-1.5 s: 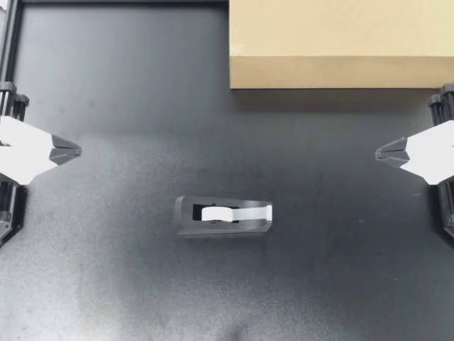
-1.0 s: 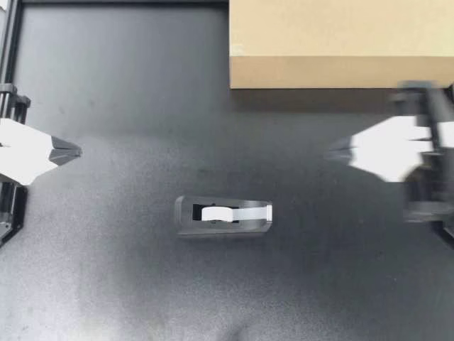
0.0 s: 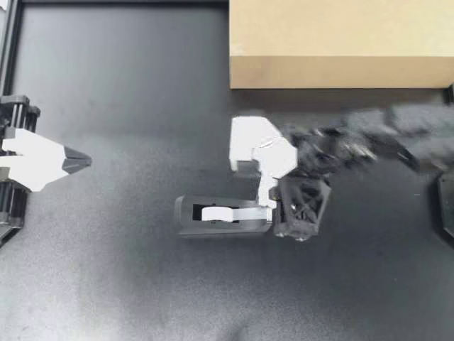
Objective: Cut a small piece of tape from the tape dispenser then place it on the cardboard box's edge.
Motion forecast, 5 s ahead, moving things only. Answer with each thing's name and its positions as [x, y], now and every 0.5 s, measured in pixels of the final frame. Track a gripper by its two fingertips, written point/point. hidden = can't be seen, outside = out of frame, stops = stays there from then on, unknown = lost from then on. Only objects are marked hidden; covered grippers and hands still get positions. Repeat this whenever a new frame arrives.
small piece of white translucent tape: [256, 213] [256, 213] [256, 213] [256, 213] [256, 213] [261, 217] [275, 217] [288, 216] [285, 210] [278, 189] [252, 180]
robot's left gripper: [81, 159]/[81, 159] [82, 160]/[82, 160] [83, 162]/[83, 162] [84, 162]/[84, 162] [84, 162]/[84, 162] [84, 162]/[84, 162] [84, 162]/[84, 162] [84, 162]/[84, 162] [89, 165]/[89, 165] [118, 152]/[115, 184] [170, 152]/[170, 185]
robot's right gripper: [262, 199]/[262, 199] [251, 187]/[251, 186] [246, 201]/[250, 185] [249, 216]/[253, 200] [252, 215]/[253, 209] [250, 214]/[250, 213] [270, 218]/[270, 217] [284, 213]/[284, 213] [286, 210]/[286, 210] [280, 188]/[280, 187] [257, 173]/[258, 172]

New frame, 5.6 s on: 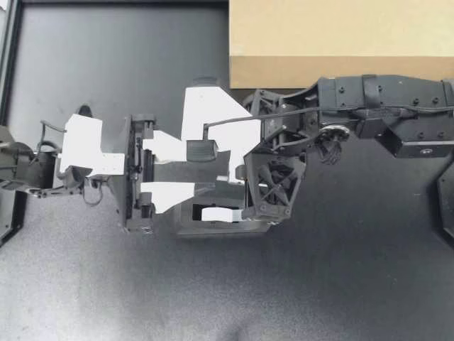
small piece of white translucent tape: [233, 180] [230, 178] [228, 175] [227, 142] [228, 101] [230, 65] [237, 51] stops
robot's left gripper: [207, 154]/[207, 186] [213, 156]/[213, 187] [214, 169]/[215, 173] [215, 170]/[215, 172] [214, 156]/[214, 158] [216, 66]/[216, 66] [226, 53]/[226, 53] [222, 51]/[222, 51] [220, 51]/[221, 51] [221, 51]/[221, 51] [214, 54]/[225, 50]
robot's right gripper: [234, 178]/[234, 177] [228, 171]/[228, 170] [228, 172]/[229, 171] [228, 183]/[228, 159] [235, 170]/[237, 137] [265, 93]/[271, 73] [265, 52]/[266, 52] [249, 49]/[249, 48] [242, 49]/[242, 49] [236, 44]/[236, 43] [231, 42]/[231, 41]

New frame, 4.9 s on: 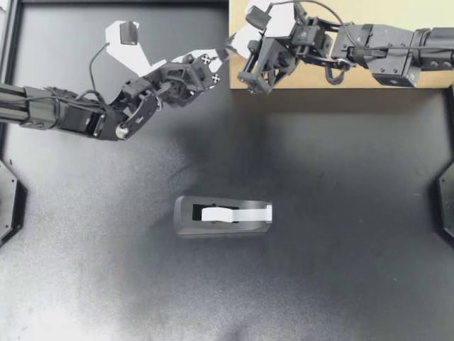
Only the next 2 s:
robot's left gripper: [218, 52]/[222, 51] [203, 69]/[217, 66] [196, 104]/[208, 127] [200, 153]/[204, 184] [199, 152]/[203, 183]
robot's right gripper: [231, 42]/[231, 42] [230, 29]/[230, 29] [253, 113]/[253, 113] [276, 170]/[276, 169] [271, 178]/[271, 177]

